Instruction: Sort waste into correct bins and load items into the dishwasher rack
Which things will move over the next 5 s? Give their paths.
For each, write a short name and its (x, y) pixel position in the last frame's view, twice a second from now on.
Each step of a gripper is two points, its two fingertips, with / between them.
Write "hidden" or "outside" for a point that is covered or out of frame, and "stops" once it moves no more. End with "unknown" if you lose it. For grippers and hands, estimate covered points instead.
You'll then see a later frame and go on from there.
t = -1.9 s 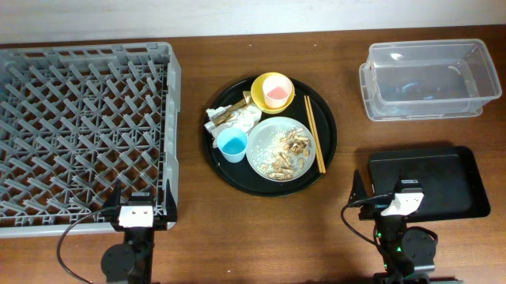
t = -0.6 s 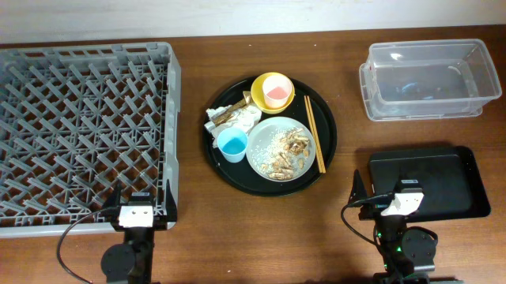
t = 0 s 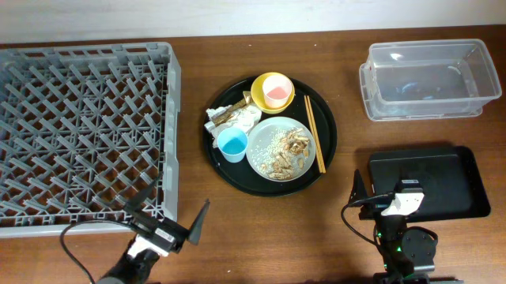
blue cup: (232, 144) (232, 144) (232, 144) (232, 144) (208, 117) (183, 90) (157, 75) (130, 80) (102, 84) (96, 93) (95, 102)
robot's left gripper: (160, 172)/(204, 198) (200, 96)/(219, 118) (213, 118)/(253, 130) (237, 140)/(250, 142) (244, 148)/(252, 149) (242, 136)/(242, 136) (124, 41)/(124, 41) (99, 71)/(99, 71) (90, 83)/(90, 83) (80, 120)/(83, 112) (75, 64)/(87, 53)

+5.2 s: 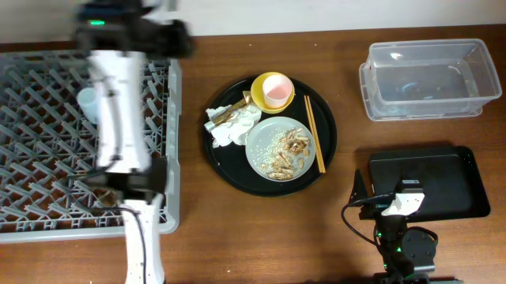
pink cup: (277, 90) hidden hidden hidden (139, 80) (101, 117) (99, 127) (93, 128) (93, 135) (96, 142) (96, 142)
robot's left gripper: (167, 48)/(186, 45) (288, 83)/(303, 91) (285, 92)/(290, 95) (283, 92)/(283, 92) (126, 68)/(126, 68) (82, 117)/(82, 117) (83, 119)/(83, 119) (80, 122)/(80, 120) (76, 146)/(77, 143) (60, 104)/(68, 94) (184, 76)/(205, 78)

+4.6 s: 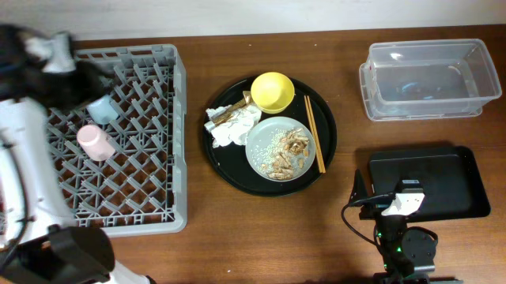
yellow bowl: (272, 92) (272, 92) (272, 92) (272, 92) hidden hidden (269, 88) (219, 88) (145, 87) (76, 87) (70, 100)
robot's left gripper: (104, 89)/(117, 81) (196, 82)/(224, 86) (252, 103)/(268, 107) (259, 84)/(274, 89) (282, 93)/(295, 100) (282, 96)/(294, 104) (287, 103)/(288, 103) (291, 80)/(291, 80) (159, 31)/(159, 31) (65, 69)/(65, 69) (60, 85)/(60, 85)

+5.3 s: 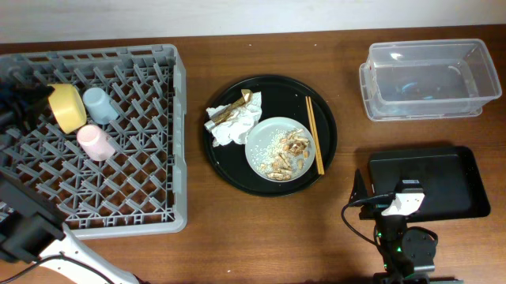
yellow bowl: (67, 107) (66, 111) (65, 115) (64, 121) (63, 127) (62, 133) (63, 134) (63, 135) stops
robot's left gripper: (53, 90)/(53, 90) (54, 89)/(54, 89) (53, 115)/(50, 99) (18, 86)/(18, 86) (54, 131)/(54, 131) (46, 119)/(46, 119) (53, 141)/(53, 141) (56, 125)/(56, 125) (54, 144)/(54, 144) (109, 90)/(114, 87) (243, 81)/(279, 91)

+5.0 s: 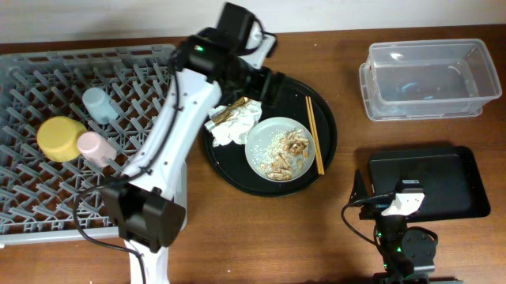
crumpled white napkin: (234, 121) (234, 121) (234, 121) (234, 121) (234, 121) (248, 117) (320, 94) (413, 81) (431, 86) stops
robot's left gripper: (243, 81)/(279, 91) (180, 95)/(219, 93) (102, 124)/(137, 103) stops
robot's right gripper: (358, 170)/(399, 170) (358, 170)/(399, 170) (352, 174)/(378, 158) (284, 106)/(320, 97) (209, 117)/(238, 110) (227, 132)/(228, 132) (303, 77)/(303, 77) (439, 39)/(446, 43) (306, 63)/(339, 75) (224, 118)/(247, 130) (221, 127)/(235, 134)

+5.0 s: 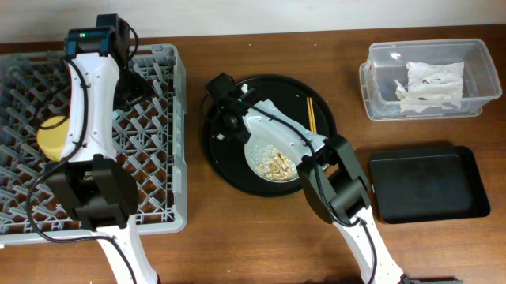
gold wrapper: (236, 115) (375, 85) (439, 95) stops
wooden chopstick: (315, 137) (315, 137) (315, 137) (315, 137) (315, 137) (280, 128) (236, 117) (191, 106) (179, 114) (175, 127) (174, 130)
robot's right gripper: (221, 127)/(235, 134) (358, 49)/(358, 50) (418, 68)/(445, 95) (326, 92)/(367, 99) (307, 112)/(316, 113) (315, 136)/(321, 135) (317, 122)/(317, 122) (206, 98)/(206, 98) (161, 125)/(164, 126) (213, 95)/(232, 102) (311, 110)/(324, 115)

